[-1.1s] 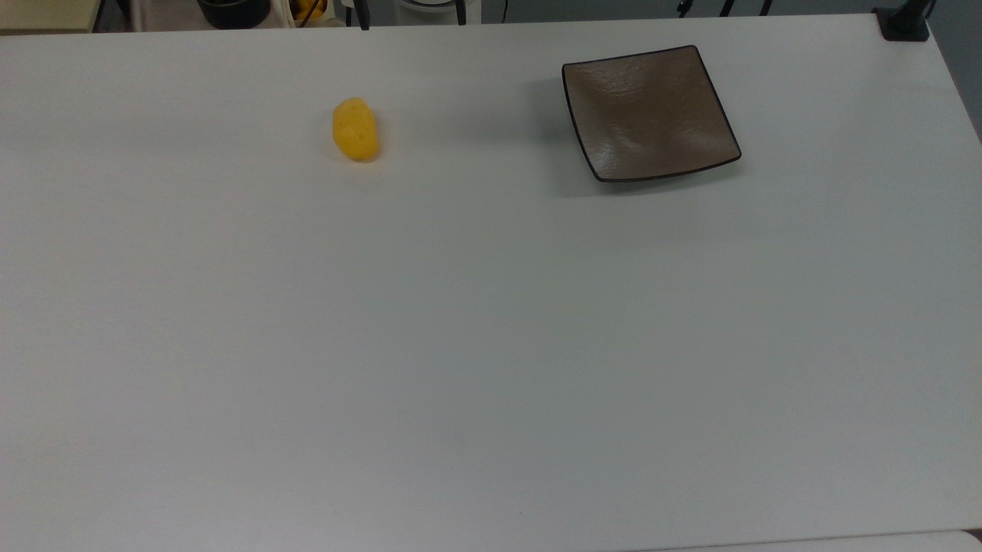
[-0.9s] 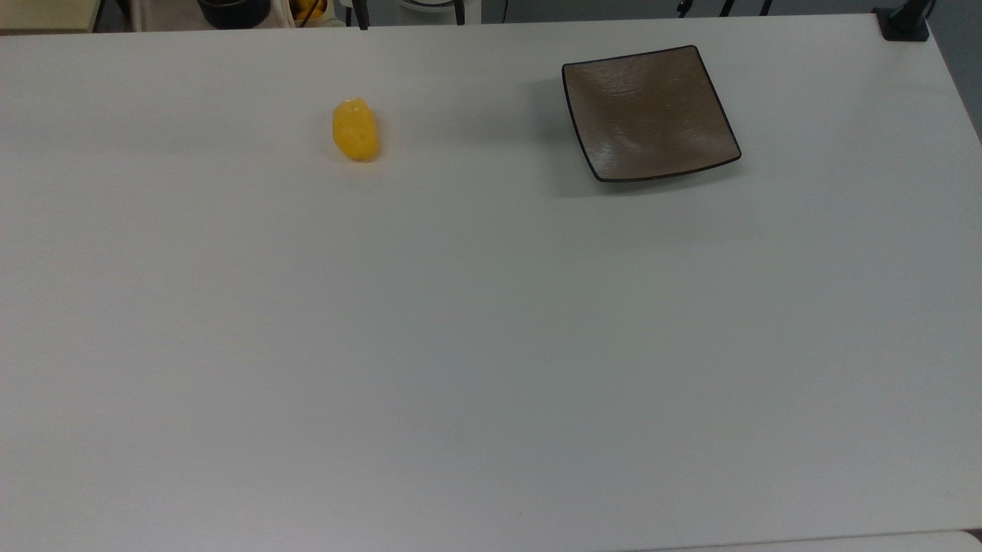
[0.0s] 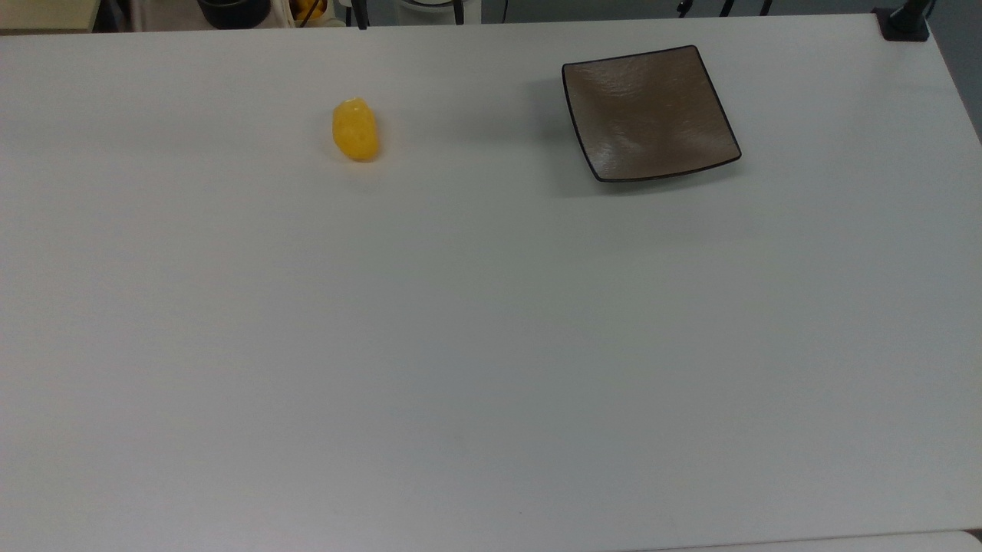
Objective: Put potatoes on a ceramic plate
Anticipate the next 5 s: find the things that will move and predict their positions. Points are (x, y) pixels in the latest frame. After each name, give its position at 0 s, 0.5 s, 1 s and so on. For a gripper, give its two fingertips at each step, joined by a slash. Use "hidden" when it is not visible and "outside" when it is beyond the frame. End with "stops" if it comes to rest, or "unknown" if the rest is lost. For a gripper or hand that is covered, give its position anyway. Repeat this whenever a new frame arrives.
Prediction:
black two-finger gripper: (364, 29)/(460, 25) (368, 32)/(465, 27) (375, 29)/(469, 25) outside outside outside (327, 56)/(401, 47) (321, 102)/(390, 94) (320, 133)/(384, 123) (324, 140)/(379, 128) (324, 136)/(370, 126)

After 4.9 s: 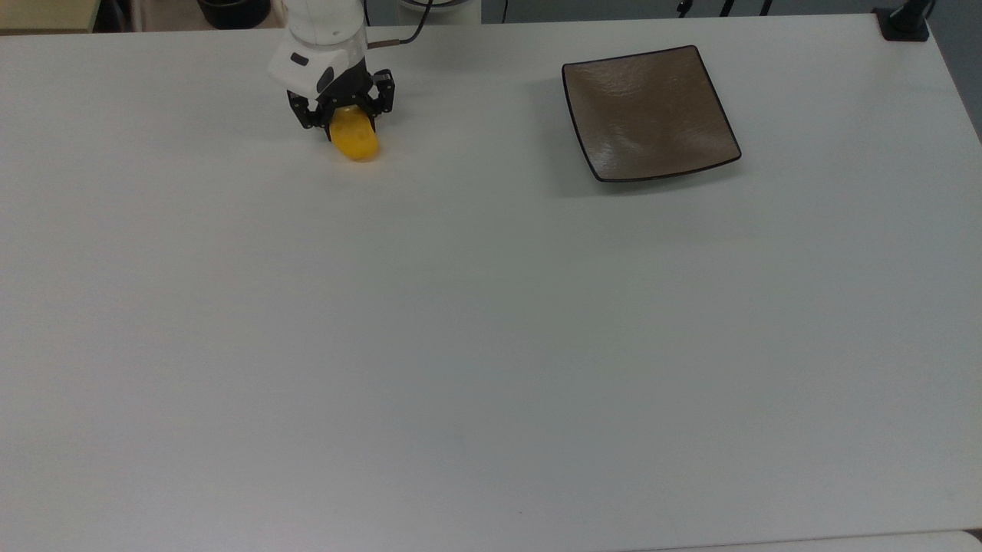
yellow potato: (353, 130) (334, 110) (347, 48) (462, 29) (616, 22) (668, 71) (660, 101) (652, 111) stops
black two-finger gripper: (330, 141)/(374, 130) (311, 125)/(360, 114) (320, 68)/(377, 54) (431, 49)/(491, 33) (581, 39)/(643, 25) (632, 83)/(689, 71) (629, 111)/(681, 101) (621, 123)/(675, 116) (620, 120)/(689, 113) (563, 76)/(647, 79) (476, 37)/(565, 48)

